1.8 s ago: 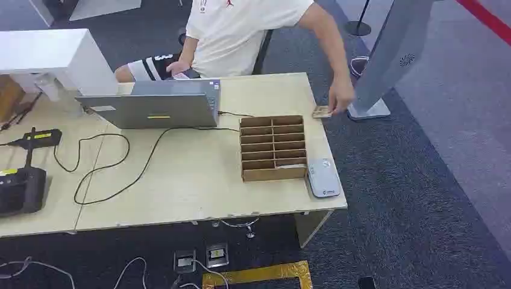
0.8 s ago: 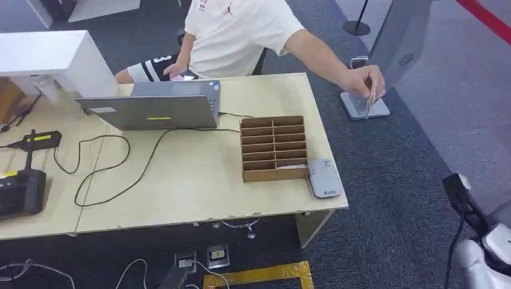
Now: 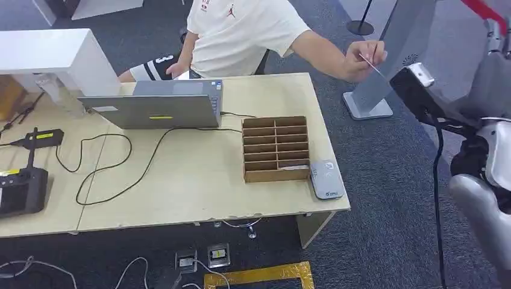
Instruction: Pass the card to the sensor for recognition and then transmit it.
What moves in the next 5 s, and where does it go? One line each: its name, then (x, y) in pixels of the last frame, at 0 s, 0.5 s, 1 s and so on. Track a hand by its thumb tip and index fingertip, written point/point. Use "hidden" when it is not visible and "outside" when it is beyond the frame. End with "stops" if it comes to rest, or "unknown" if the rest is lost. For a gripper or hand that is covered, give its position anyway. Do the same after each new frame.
beige printed card: (372, 66) (341, 94) (314, 119) (311, 108) (315, 119) (323, 152) (343, 168) (343, 171) (343, 174) (336, 174) (330, 175)
right robot hand: (442, 99)/(490, 21) (367, 111)/(398, 39) (308, 125)/(320, 57) (313, 107)/(317, 82) (312, 112)/(318, 101) (320, 148)/(324, 138) (341, 168)/(347, 157) (341, 171)/(346, 161) (340, 174)/(346, 165) (333, 173)/(339, 163) (327, 175)/(333, 165)
left robot hand: outside outside (177, 283)/(192, 257) (180, 283)/(191, 259) (186, 283)/(193, 259) (189, 283)/(194, 261) (189, 283)/(194, 259) (189, 282)/(195, 257) (188, 280)/(195, 255) stops
human hand on the left: (167, 71)/(174, 78) (166, 71)/(173, 78) (164, 71)/(171, 78) (164, 71)/(171, 78) (165, 72)/(172, 78) (167, 74)/(173, 78) (170, 75)/(175, 79) (174, 75)/(173, 79) stops
human hand on the right: (364, 64)/(372, 61) (330, 86)/(339, 85) (301, 108)/(310, 109) (303, 109)/(311, 110) (242, 66)/(239, 61) (220, 73)/(216, 68) stops

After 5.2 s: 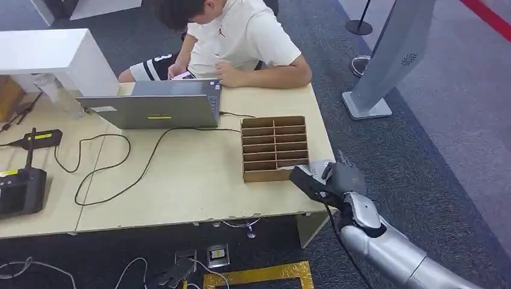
beige printed card: (328, 175) (328, 176) (328, 176) (329, 130) (313, 94) hidden (281, 113) (270, 109) (259, 105) (253, 104) (251, 104)
right robot hand: (325, 176)/(331, 166) (325, 177)/(331, 168) (325, 177)/(331, 168) (328, 133)/(332, 119) (310, 89)/(315, 77) (273, 98)/(279, 86) (280, 106)/(283, 93) (275, 135)/(275, 109) (270, 164)/(267, 124) (269, 178)/(270, 131) (271, 181)/(278, 133)
left robot hand: (186, 278)/(195, 251) (186, 278)/(195, 251) (187, 278)/(195, 251) (188, 276)/(195, 251) (189, 275)/(196, 248) (192, 275)/(199, 251) (194, 275)/(200, 252) (195, 278)/(200, 258) (196, 281)/(200, 264) stops
human hand on the right: (220, 73)/(216, 68) (220, 74)/(216, 69) (220, 74)/(215, 69) (220, 74)/(215, 69) (221, 76)/(217, 69) (257, 95)/(278, 100) (277, 117)/(285, 116) (270, 108)/(276, 112) (262, 99)/(266, 108) (257, 98)/(262, 107) (253, 103)/(261, 109)

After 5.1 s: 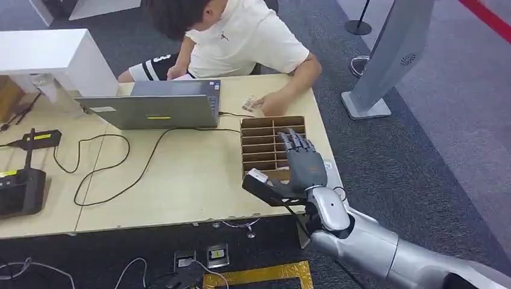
gray and white card: (292, 167) (292, 167) (292, 167) (292, 168) (292, 168) (288, 166) (287, 160) (299, 111) (283, 94) (261, 85) (326, 83)
right robot hand: (271, 182)/(280, 133) (282, 184)/(291, 138) (287, 185)/(296, 141) (290, 179)/(296, 150) (292, 173)/(295, 159) (286, 167)/(289, 158) (287, 161)/(291, 151) (296, 109)/(302, 99) (282, 93)/(286, 81) (261, 84)/(263, 70) (272, 107)/(270, 59)
left robot hand: (196, 280)/(199, 263) (196, 279)/(199, 261) (192, 278)/(196, 257) (194, 279)/(197, 259) (195, 279)/(198, 260) (192, 275)/(196, 252) stops
human hand on the right: (252, 104)/(260, 109) (252, 104)/(259, 109) (252, 105)/(259, 109) (252, 105)/(259, 109) (252, 105)/(259, 109) (252, 105)/(259, 110) (252, 105)/(259, 110) (252, 105)/(259, 110) (267, 74)/(284, 79) (266, 82)/(274, 83) (318, 77)/(329, 79)

